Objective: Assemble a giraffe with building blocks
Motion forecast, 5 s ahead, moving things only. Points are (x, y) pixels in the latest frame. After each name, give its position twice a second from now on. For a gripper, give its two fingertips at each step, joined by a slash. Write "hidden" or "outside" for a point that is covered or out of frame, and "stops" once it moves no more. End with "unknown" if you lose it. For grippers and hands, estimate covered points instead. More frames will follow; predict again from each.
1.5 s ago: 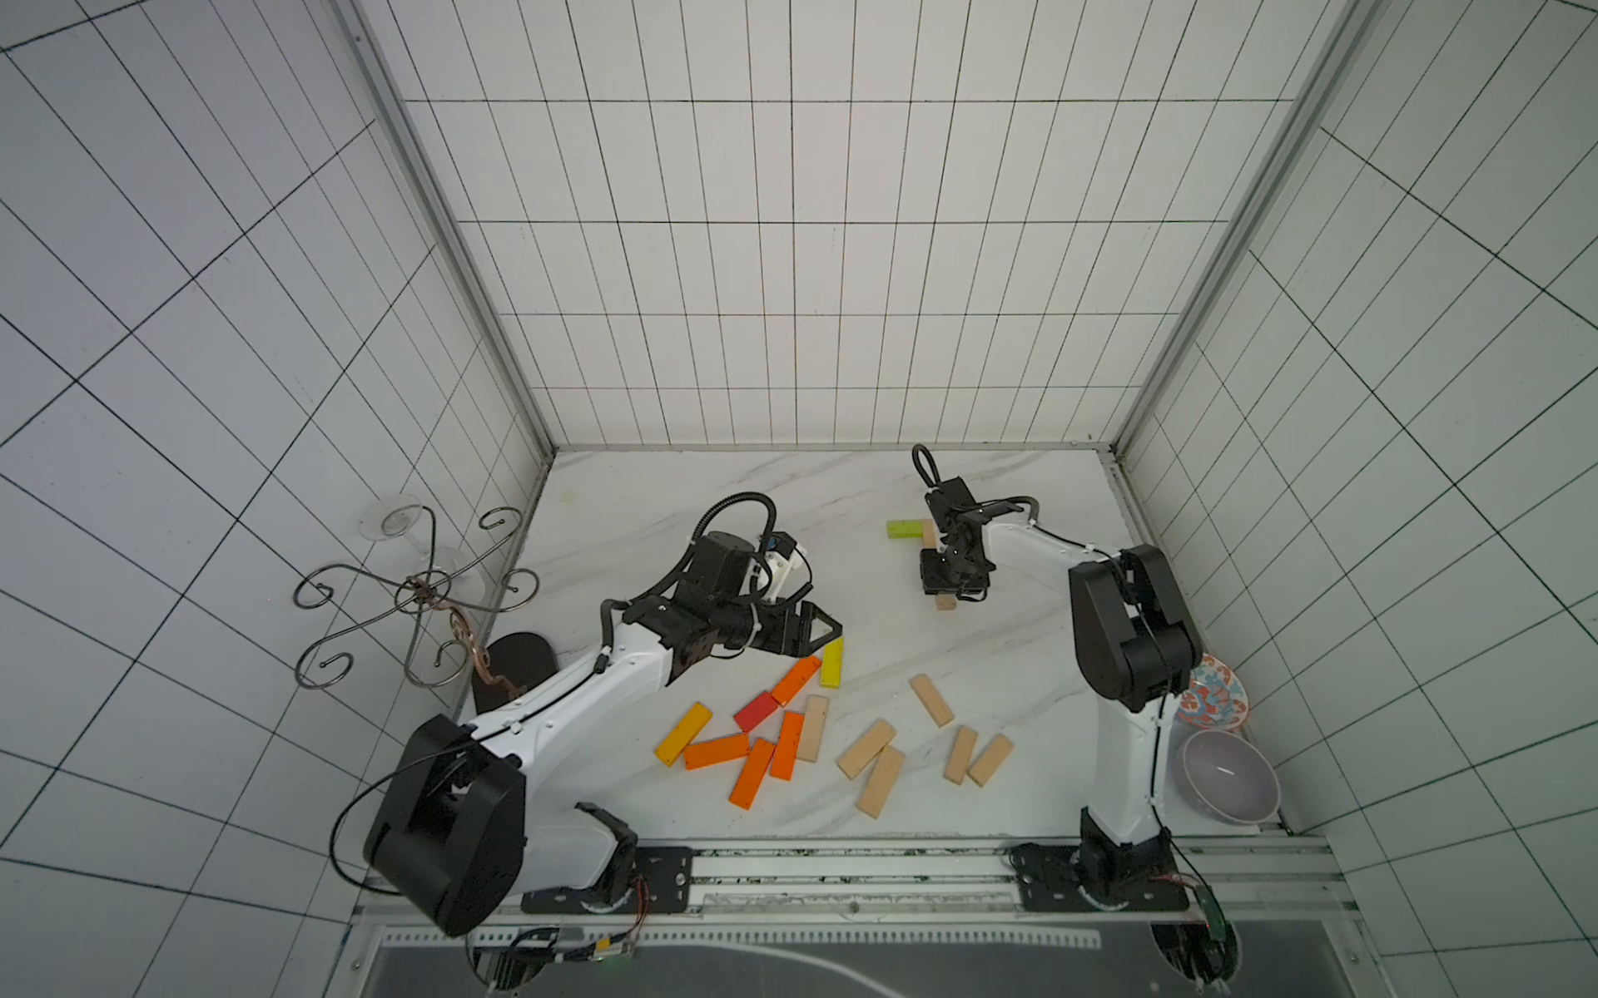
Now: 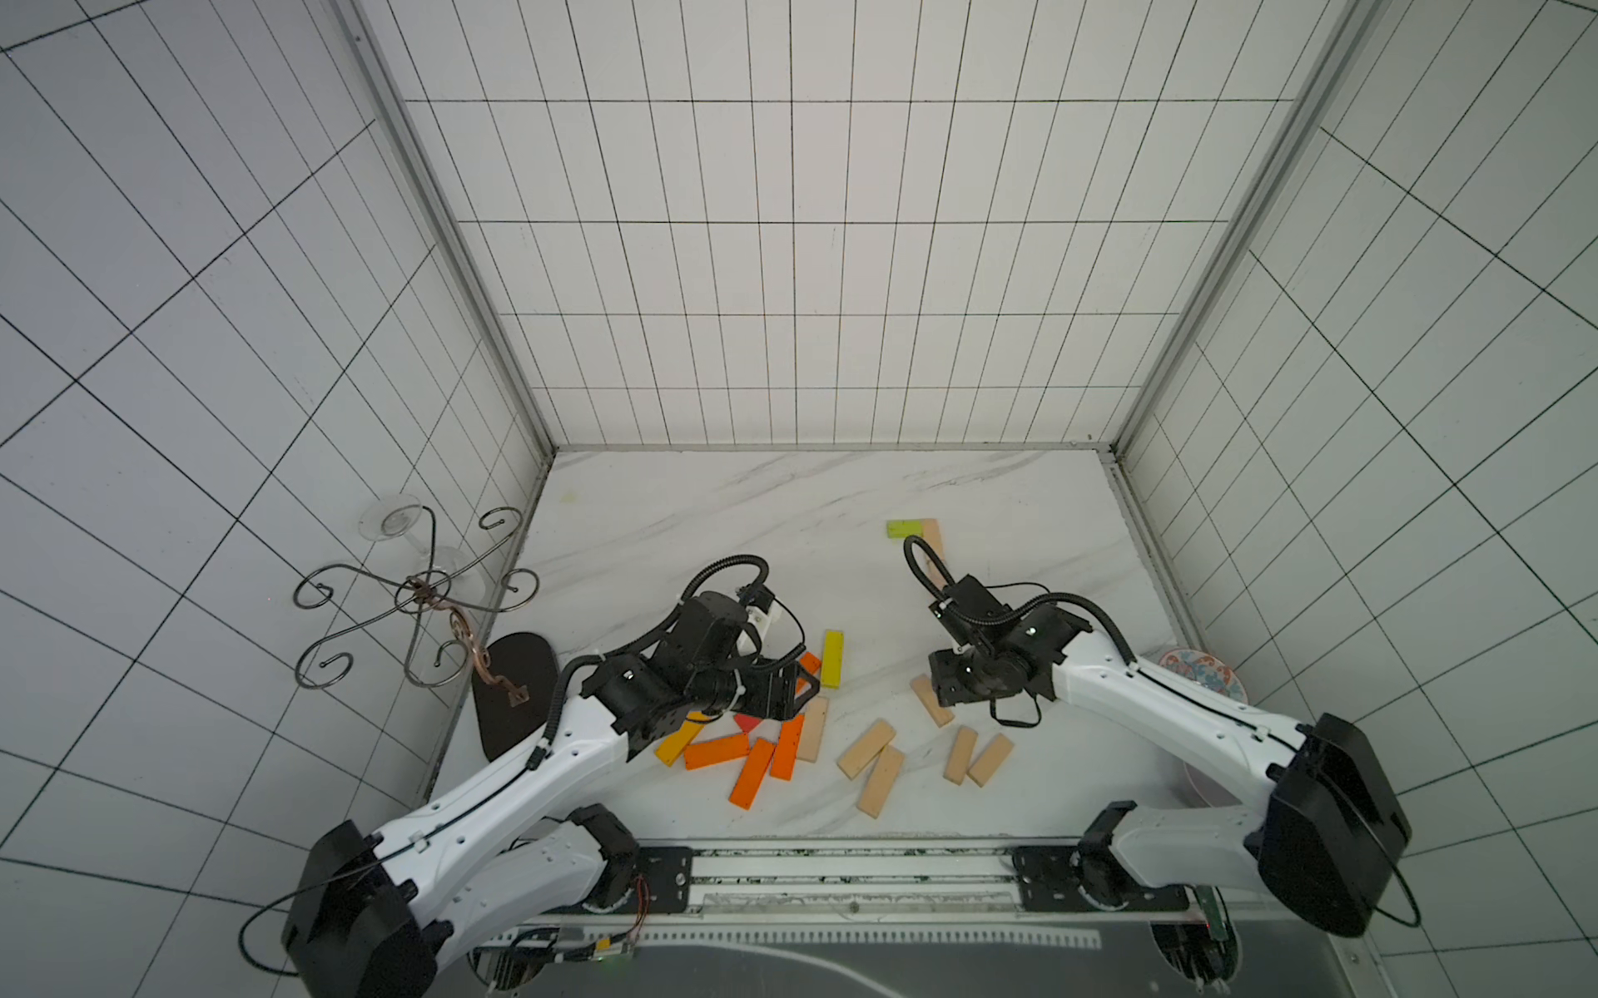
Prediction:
natural wooden block: (931, 699) (943, 690) (954, 681) (959, 666) (953, 641) stops
robot's left gripper: (776, 679)/(817, 687) (775, 683)/(817, 690) (778, 677)/(820, 684) (803, 666)/(841, 672) (809, 658)/(846, 664) (812, 655)/(850, 661) (812, 655)/(850, 661) (811, 656)/(849, 662) (806, 650)/(845, 657) (796, 665)/(834, 674) (795, 676)/(834, 685)
robot's right gripper: (933, 687)/(969, 681) (922, 706)/(956, 700) (945, 690)/(959, 689) (958, 677)/(972, 677) (948, 648)/(962, 649) (947, 637)/(960, 638) (945, 634)/(958, 635) (939, 633)/(963, 633) (949, 618)/(986, 621) (989, 639)/(1024, 664) (983, 722)/(1015, 751)

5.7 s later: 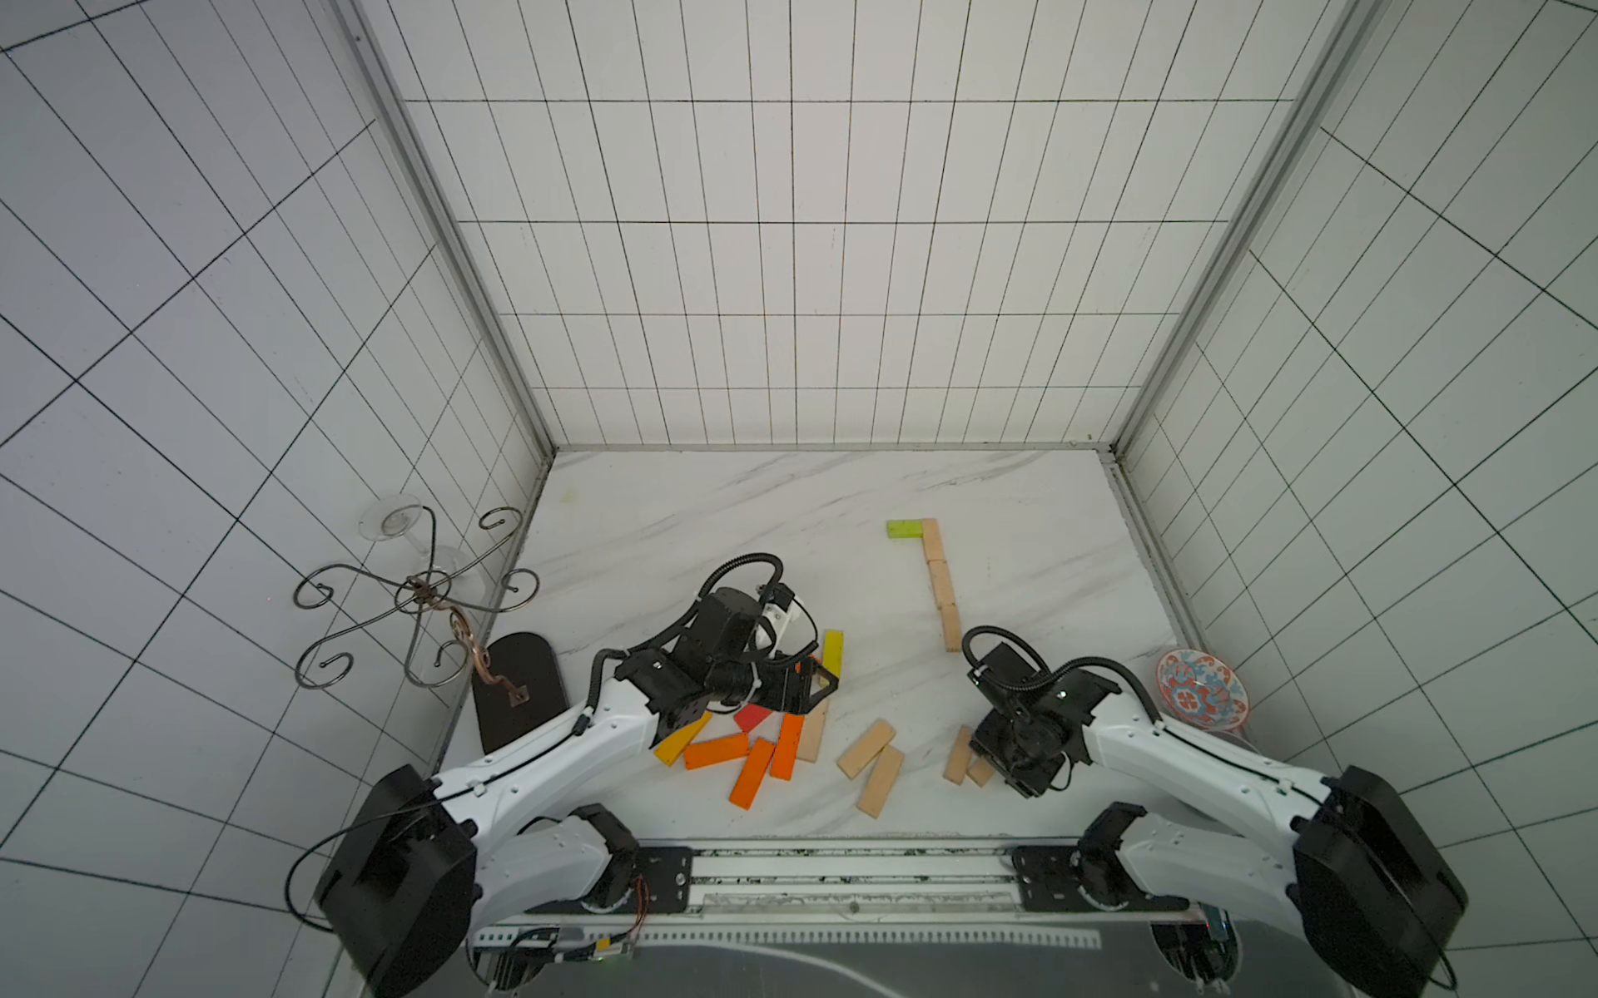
natural wooden block: (991, 758) (1002, 748) (1024, 694) (1013, 642) (1003, 633) (1001, 631) (1001, 631) (1001, 631) (1000, 632) stops
robot's right gripper: (979, 753)/(1006, 779) (994, 749)/(1006, 761) (1021, 672)/(1031, 685) (1010, 636)/(1016, 650) (995, 617)/(1004, 646) (989, 577)/(1019, 606) (996, 565)/(1032, 584) (993, 589)/(1027, 607) (991, 605)/(1021, 622) (983, 609)/(1010, 624) (984, 615)/(1011, 631)

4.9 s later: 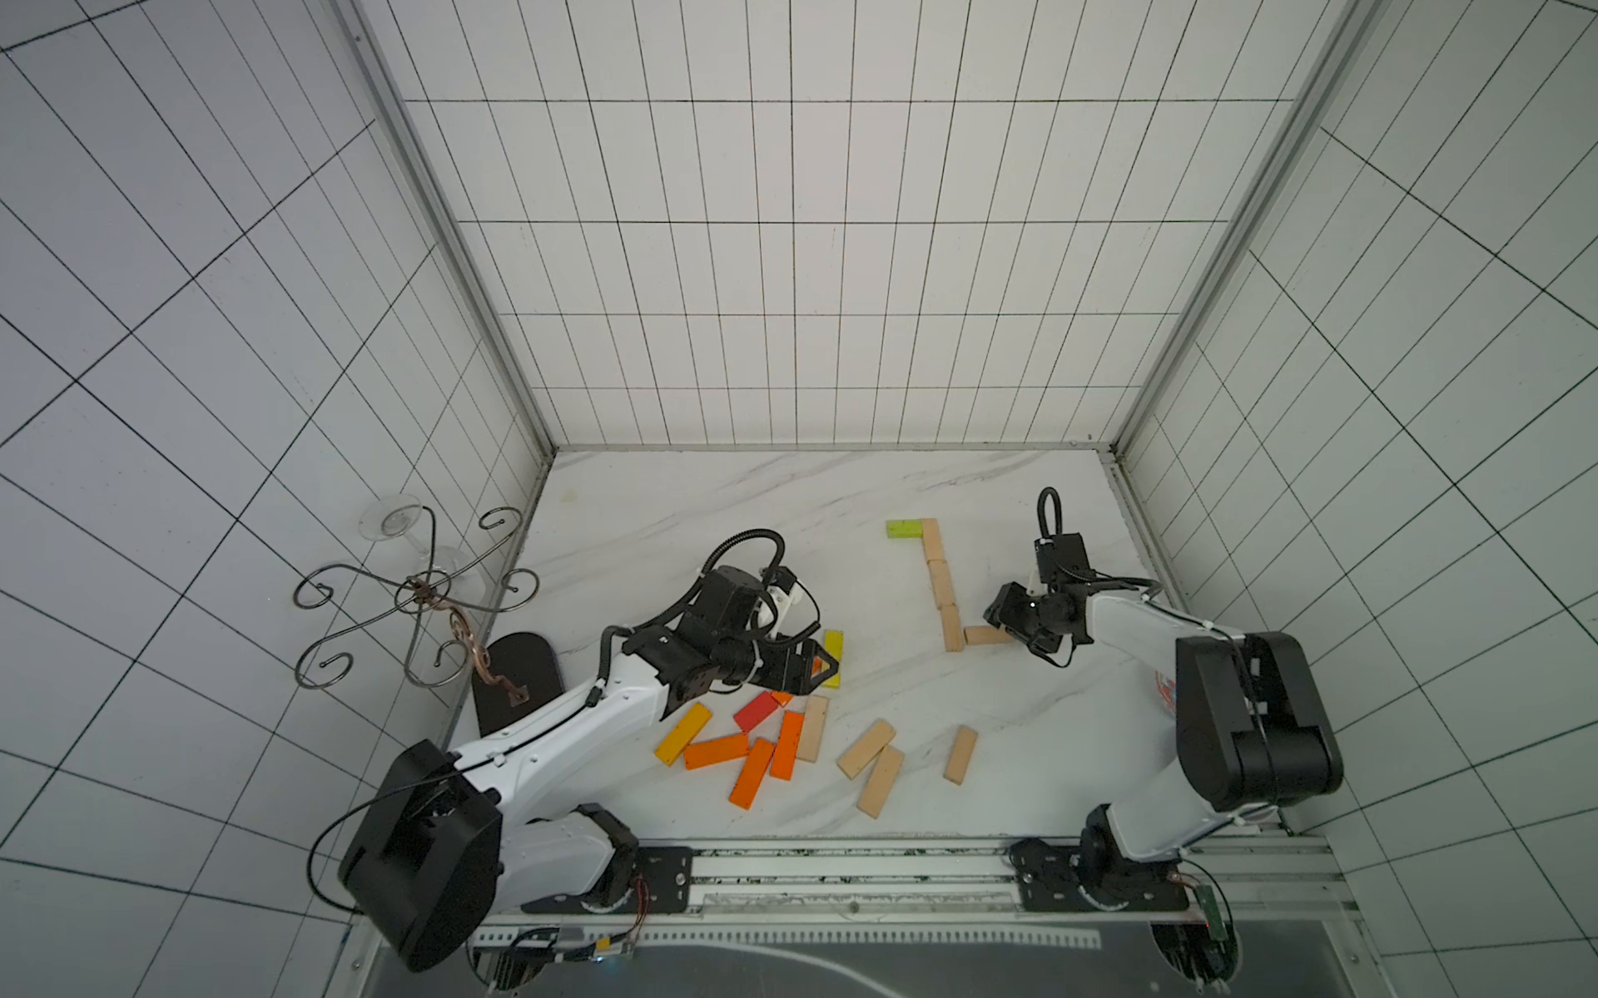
natural wooden block: (959, 753) (959, 753) (959, 753) (959, 753) (959, 753) (962, 753) (971, 744) (1031, 650) (1039, 633) stops
robot's right gripper: (984, 615)/(1011, 631) (979, 616)/(1006, 632) (991, 613)/(1025, 632) (972, 650)/(1011, 665) (939, 721)/(981, 734) (948, 750)/(979, 761) (963, 738)/(977, 746) (1039, 633)/(1049, 645) (1057, 629)/(1063, 642) (1050, 610)/(1053, 624) (1041, 617)/(1044, 631)

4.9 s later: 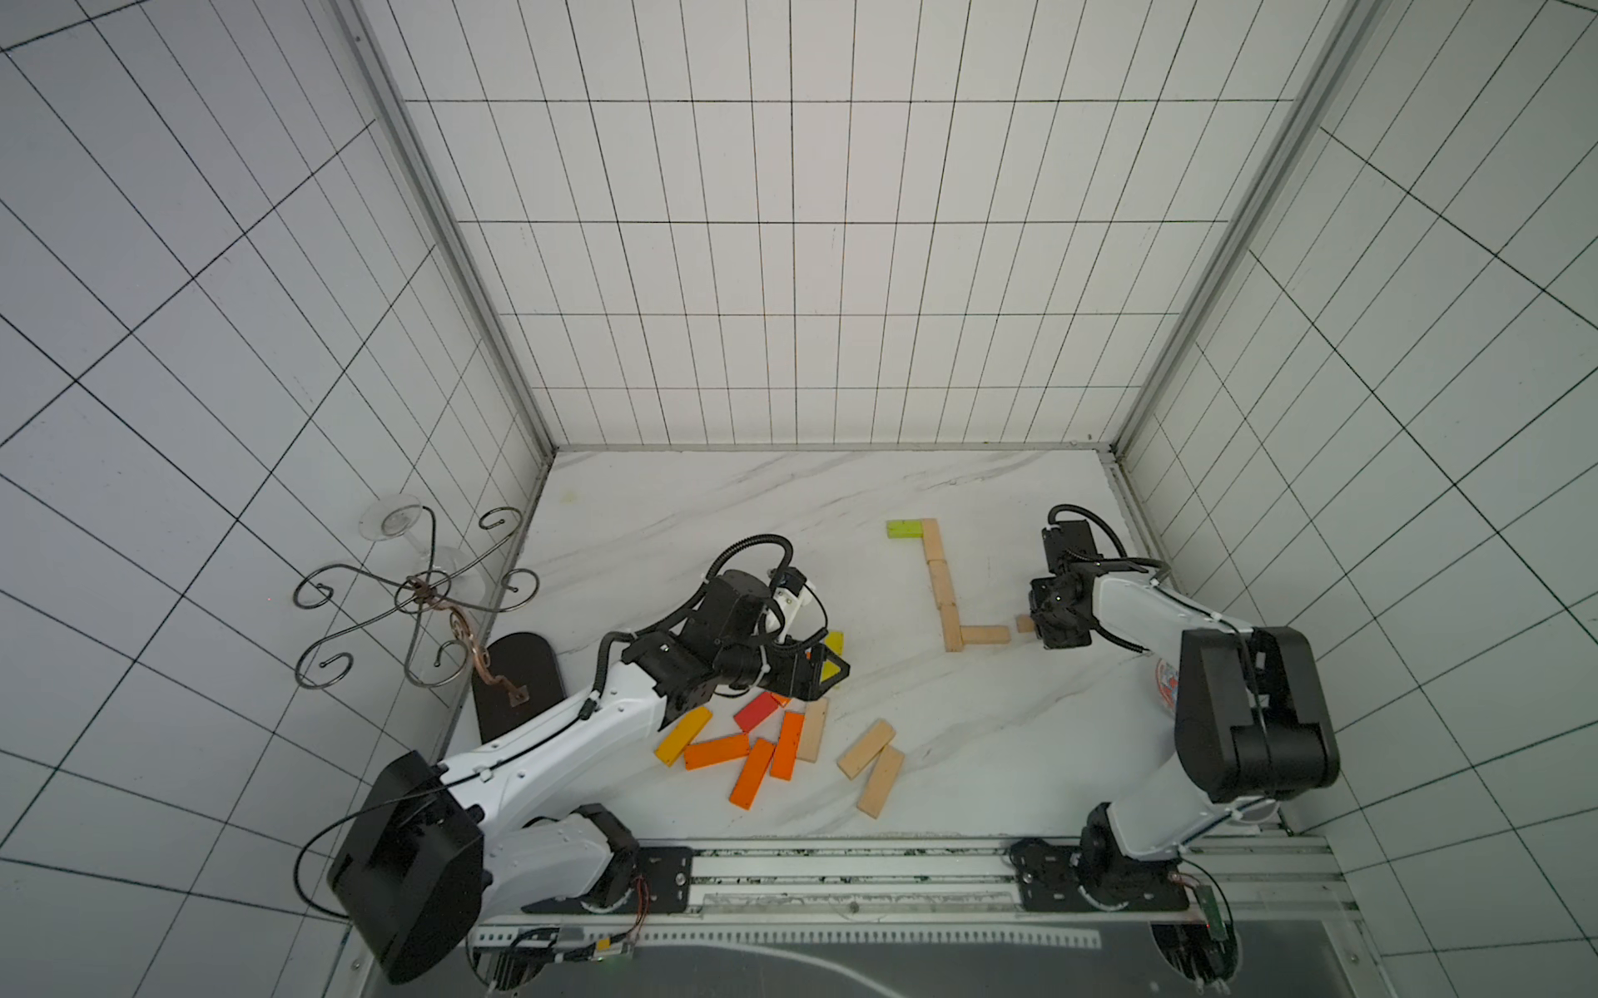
robot's left gripper: (807, 659)/(847, 671) (806, 657)/(846, 669) (806, 657)/(846, 669) (806, 656)/(846, 668) (805, 655)/(845, 668) (804, 656)/(844, 669) (797, 657)/(838, 670) (766, 657)/(812, 666) (737, 657)/(785, 662) stops
robot's right gripper: (1042, 616)/(1045, 630) (1037, 624)/(1040, 641) (1032, 617)/(1036, 640) (1029, 622)/(1032, 638) (1028, 623)/(1031, 640) (1030, 621)/(1036, 650) (1048, 606)/(1062, 644) (985, 601)/(1013, 624) (881, 697)/(914, 705) (877, 764)/(915, 767) (867, 779)/(905, 782)

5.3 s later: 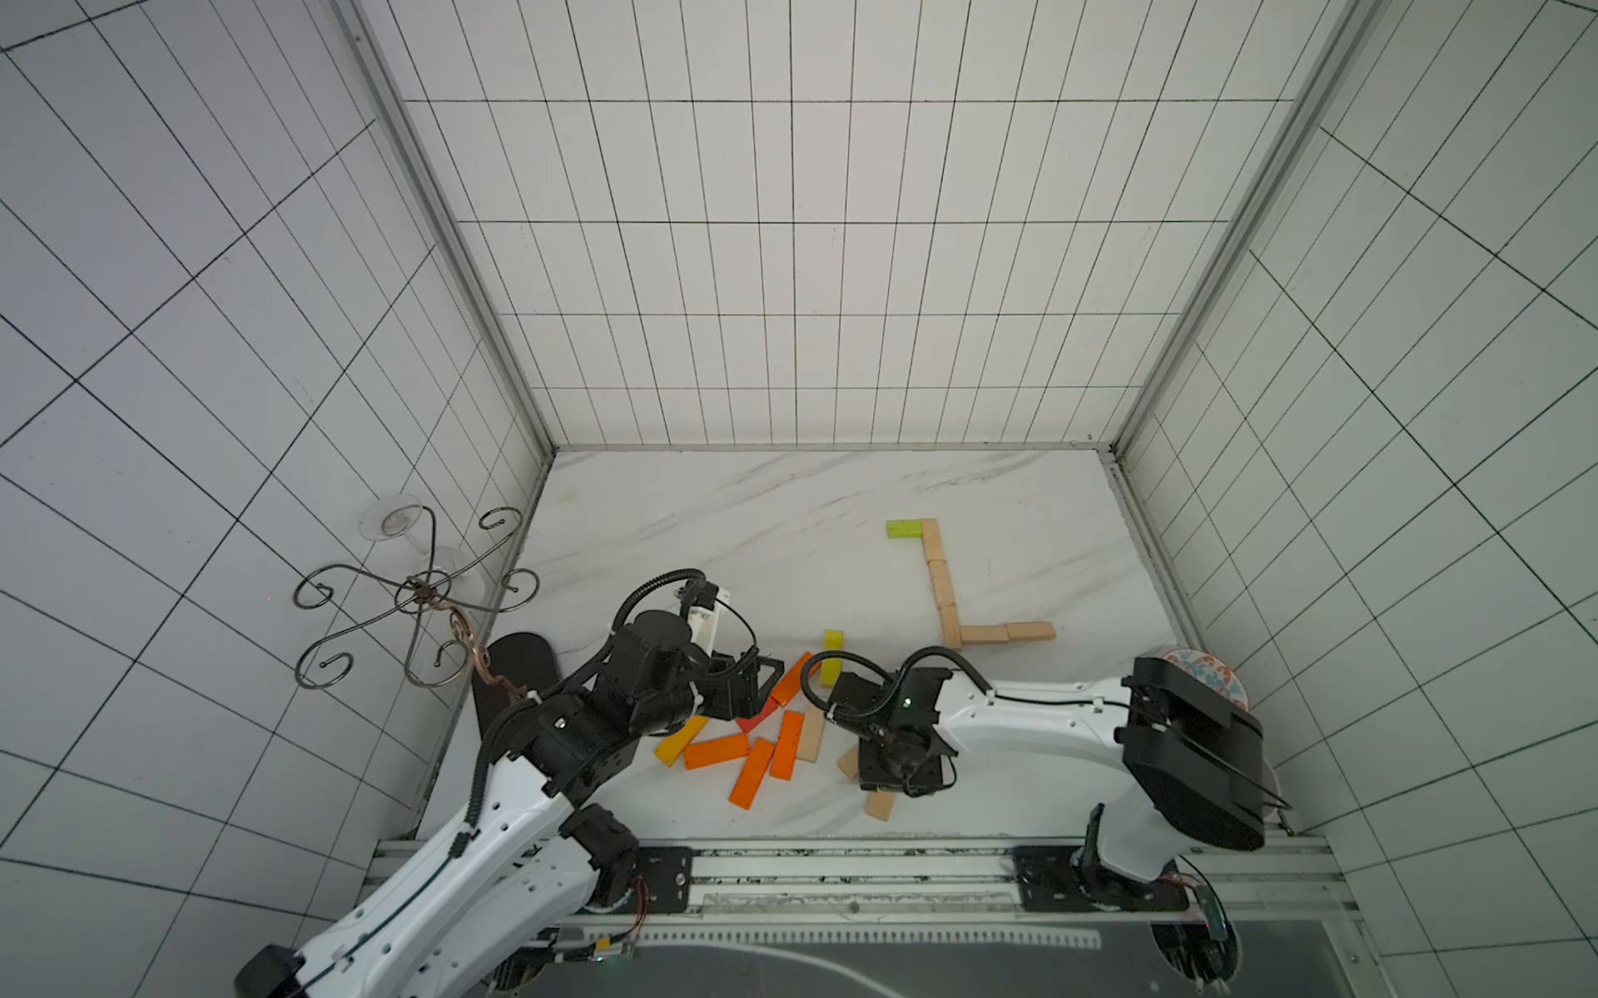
natural wooden block: (886, 786) (925, 750) (961, 715) (954, 694) (954, 687) (954, 682) (954, 681) (954, 681) (954, 681) (954, 681) hidden
robot's right gripper: (871, 783)/(905, 786) (919, 742)/(937, 747) (954, 708)/(972, 714) (948, 689)/(966, 694) (945, 681)/(963, 685) (946, 677)/(964, 681) (945, 677)/(965, 681) (943, 674)/(971, 680) (938, 660)/(971, 667) (953, 614)/(987, 630) (895, 669)/(928, 690)

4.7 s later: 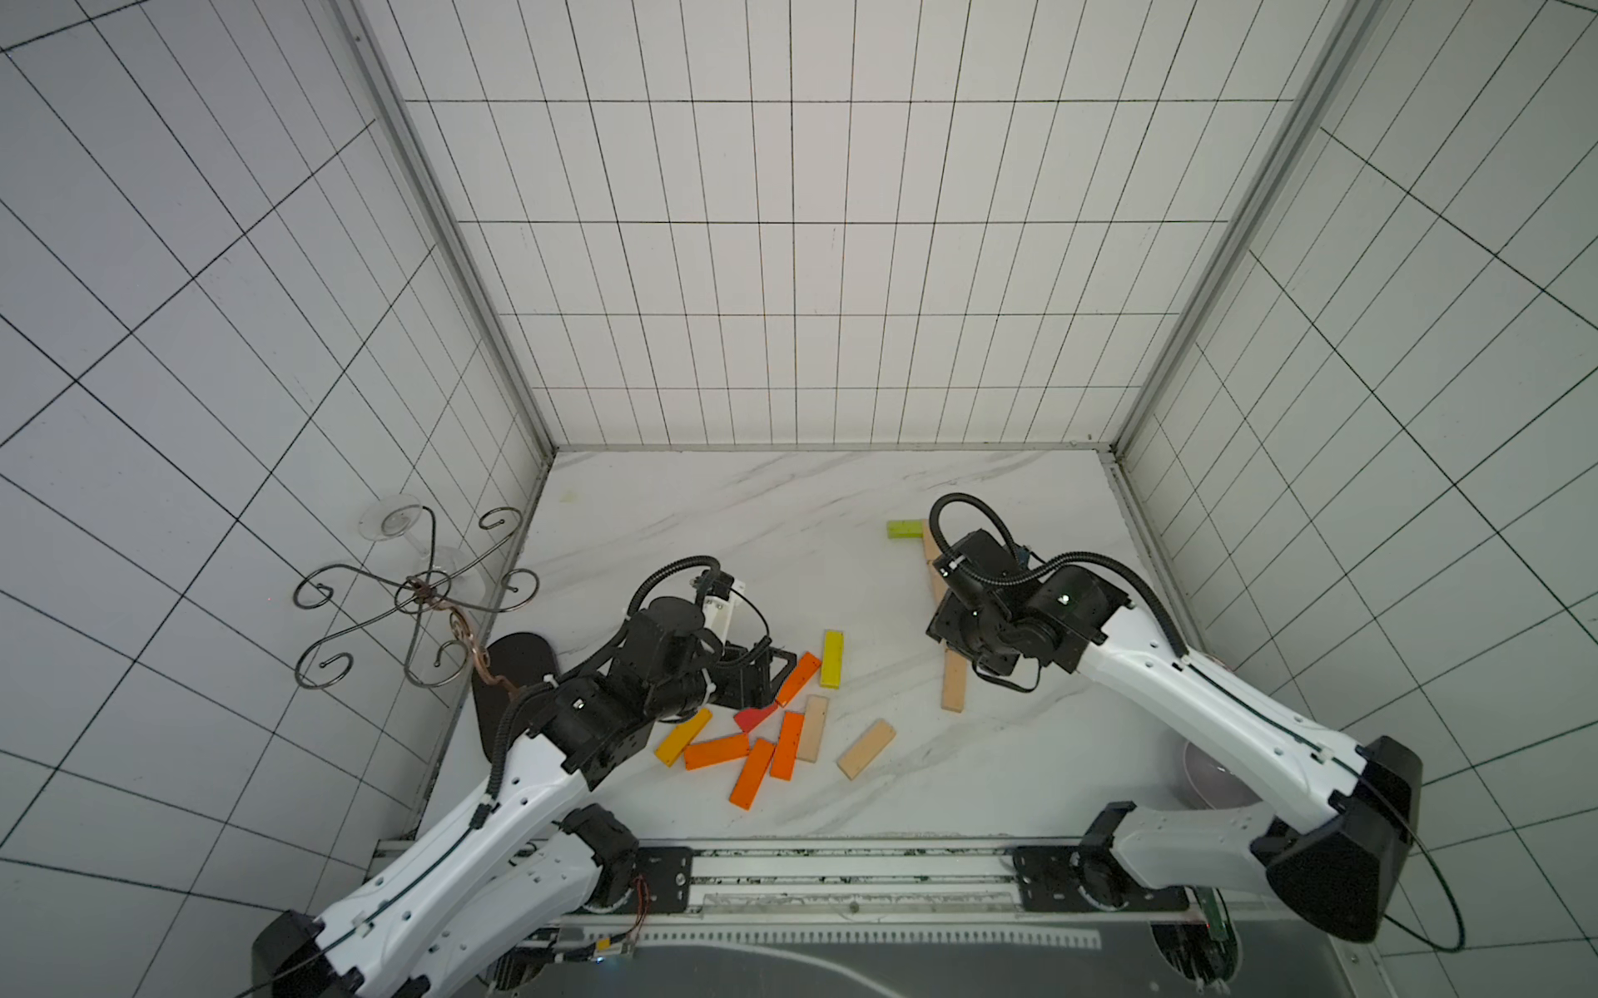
natural wooden block: (864, 746) (864, 746) (864, 746) (864, 746) (877, 738) (930, 687) (998, 635) (1076, 584) (1084, 594) hidden (1074, 706)
robot's left gripper: (749, 653)/(794, 660) (750, 660)/(795, 668) (765, 682)/(808, 692) (763, 683)/(807, 695) (762, 684)/(805, 695) (761, 683)/(805, 694) (784, 682)/(827, 695) (816, 672)/(855, 689) (816, 651)/(855, 670) (810, 632)/(850, 656) (807, 630)/(846, 653)
robot's right gripper: (934, 624)/(967, 645) (876, 694)/(908, 714) (852, 725)/(884, 744) (849, 737)/(881, 756) (857, 746)/(881, 760) (895, 712)/(913, 720) (993, 604)/(1012, 606) (1065, 590)/(1085, 589) (1081, 610)/(1101, 605) (1077, 688)/(1094, 680) (1067, 700)/(1083, 691)

